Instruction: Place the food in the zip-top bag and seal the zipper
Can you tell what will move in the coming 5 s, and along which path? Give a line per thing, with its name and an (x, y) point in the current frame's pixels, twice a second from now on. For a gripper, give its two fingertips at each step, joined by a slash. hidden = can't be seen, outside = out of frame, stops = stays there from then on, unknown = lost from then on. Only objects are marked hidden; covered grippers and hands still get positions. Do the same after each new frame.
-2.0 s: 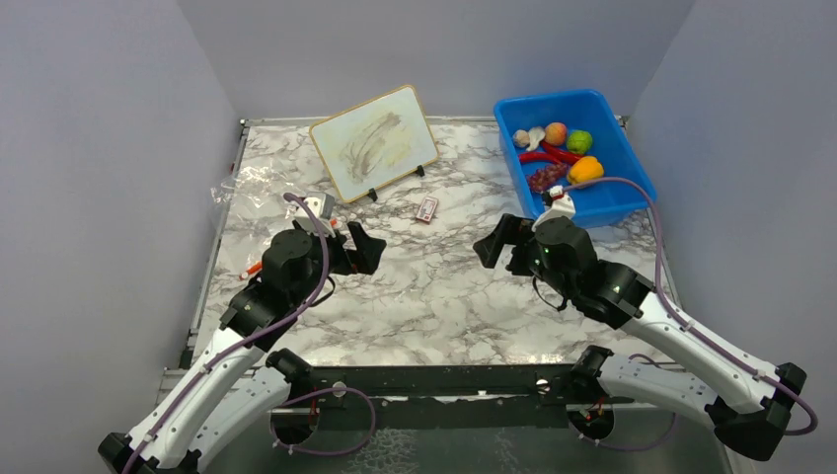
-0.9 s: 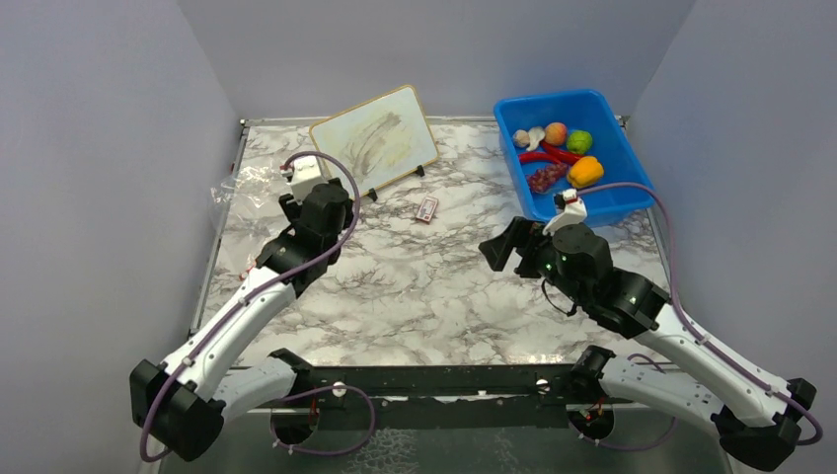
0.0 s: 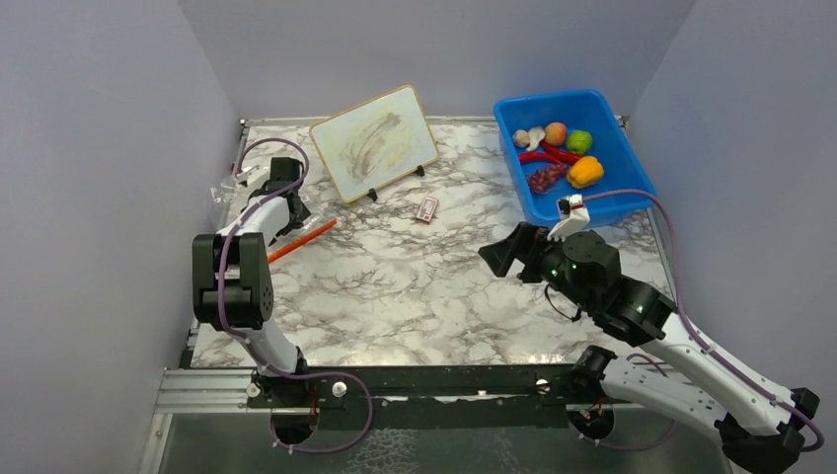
clear zip-top bag with orange zipper: (267, 220) (267, 221) (279, 239) (286, 244) (286, 244) (285, 244) (284, 244) (317, 236) (356, 240) (370, 240) (384, 240)
robot's left gripper: (271, 237)/(293, 220) (284, 251)/(304, 236) (314, 264)/(336, 250) (329, 223)/(355, 228) (321, 238)/(342, 250) (320, 241)/(337, 252) (330, 252)/(330, 252) (357, 238)/(357, 238) (389, 238)/(389, 238) (402, 237)/(402, 237) (405, 232)/(405, 232)
robot's right gripper: (483, 247)/(515, 250) (484, 247)/(516, 252) (484, 252)/(517, 257) (483, 258)/(513, 257) (480, 257)/(509, 257) (482, 258)/(510, 260) (490, 260)/(517, 264) (493, 255)/(520, 260) (447, 251)/(464, 252) (418, 244)/(429, 245) (404, 246)/(412, 247)

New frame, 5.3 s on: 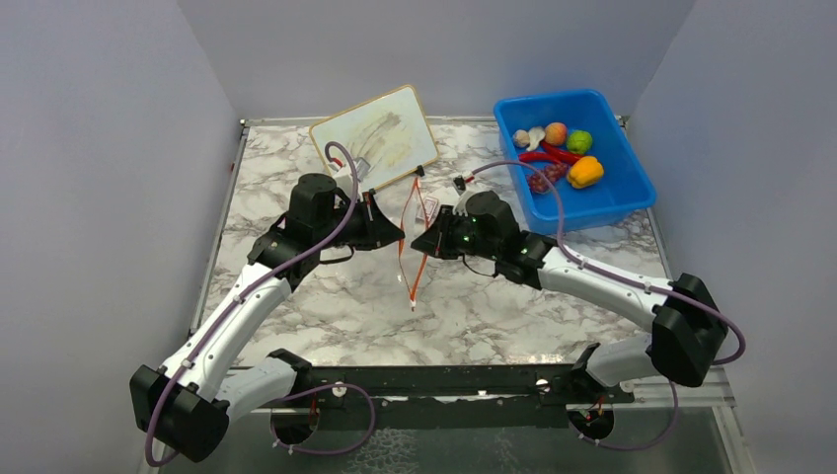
clear zip-top bag with orange zipper: (392, 240) (419, 223) (428, 221) (426, 224) (421, 223) (415, 231) (409, 238) (397, 245) (378, 251) (364, 258) (373, 259)
robot's left gripper: (404, 233)/(404, 233) (386, 217)/(386, 217) (398, 209)/(409, 210) (397, 199)/(423, 210) (402, 204)/(413, 207) (384, 197)/(384, 197) (382, 213)/(382, 213) (383, 218)/(383, 218) (359, 200)/(359, 200) (378, 237)/(378, 237) (387, 242)/(387, 242)
robot's right gripper: (413, 243)/(414, 243) (450, 221)/(451, 221) (448, 216)/(449, 216) (431, 222)/(432, 222) (423, 216)/(424, 216) (448, 238)/(449, 238) (446, 258)/(449, 258) (429, 242)/(449, 238) (453, 204)/(479, 199) (513, 160)/(540, 162) (563, 165)/(591, 173)

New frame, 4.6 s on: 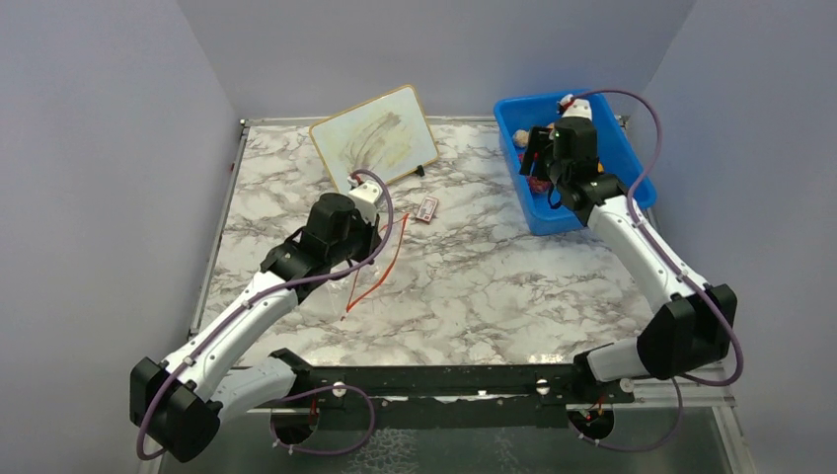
clear zip-top bag with orange zipper: (368, 259) (374, 259) (374, 259) (373, 259) (372, 258) (371, 257) (372, 255) (378, 250) (387, 247) (394, 247) (401, 249)
yellow bell pepper: (585, 172) (585, 172) (583, 173) (583, 173) (581, 170) (577, 165) (564, 162) (535, 172) (497, 197) (448, 229) (433, 244)
robot's left gripper: (381, 239)/(381, 239) (387, 242)/(387, 242) (390, 242)/(390, 242) (390, 244)/(390, 244) (388, 242)/(388, 242) (388, 242)/(388, 242) (387, 241)/(387, 241) (388, 236)/(388, 236) (397, 222)/(397, 222) (405, 223)/(405, 223) (407, 222)/(407, 222)
robot's right gripper: (524, 158)/(550, 161) (569, 163)/(599, 173) (573, 156)/(603, 172) (573, 162)/(601, 180) (575, 169)/(596, 181) (570, 152)/(591, 164) (565, 156)/(586, 168) (542, 161)/(564, 170) (509, 191)/(527, 192) (436, 240)/(447, 235) (421, 255)/(435, 253)

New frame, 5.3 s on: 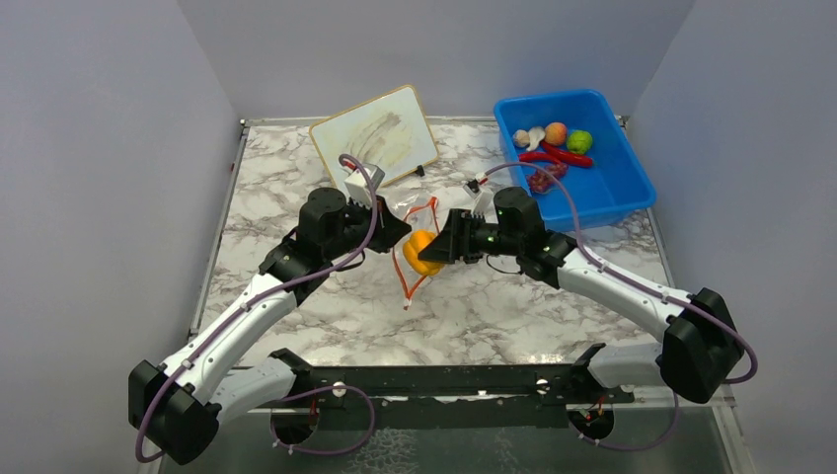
yellow bell pepper: (424, 253) (405, 263) (386, 272) (368, 267) (372, 268) (387, 267) stops
robot's left gripper: (411, 226)/(411, 226) (415, 228)/(415, 228) (413, 229)/(413, 229) (410, 228)/(410, 228) (407, 232)/(411, 233) (405, 236)/(419, 241) (394, 226)/(394, 227) (392, 235)/(392, 235) (395, 245)/(395, 245) stops
robot's right gripper: (421, 255)/(435, 255) (417, 247)/(435, 248) (429, 246)/(447, 243) (434, 254)/(450, 251) (428, 251)/(429, 251) (426, 244)/(427, 244) (442, 259)/(443, 259) (445, 268)/(448, 268) (434, 228)/(460, 221) (472, 155)/(507, 151) (543, 141)/(570, 144)

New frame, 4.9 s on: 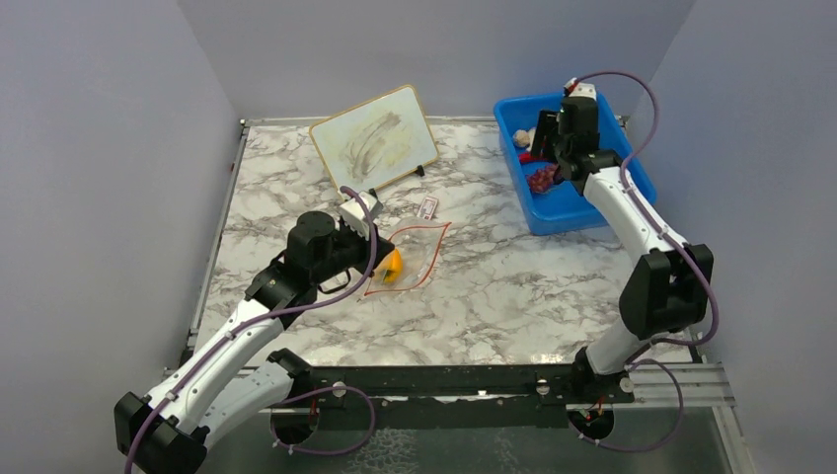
beige garlic bulb: (521, 138) (521, 138) (521, 138) (521, 138) (520, 138) (520, 138) (523, 138) (522, 157) (504, 185) (450, 221) (416, 242)
robot's right gripper: (538, 144)/(565, 147) (537, 138)/(561, 141) (522, 134)/(537, 135) (513, 144)/(532, 145) (512, 143)/(527, 144) (513, 145)/(523, 145) (522, 143)/(532, 143) (530, 155)/(542, 157) (504, 192)/(515, 193) (446, 231)/(454, 229) (416, 249)/(424, 246)

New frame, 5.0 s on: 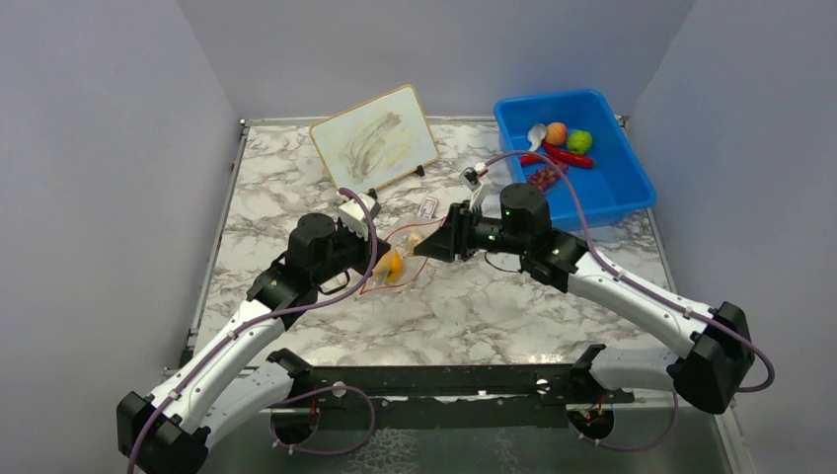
beige garlic bulb: (416, 242) (402, 264) (396, 276) (391, 277) (387, 278) stops
robot's right gripper: (417, 248)/(424, 245) (412, 256)/(424, 253) (410, 258)/(429, 252) (411, 237)/(430, 225) (460, 170)/(487, 161) (532, 145)/(554, 139) (540, 147)/(554, 138) (533, 169)/(554, 155) (535, 181)/(558, 164) (538, 182)/(553, 170) (541, 179)/(544, 176)

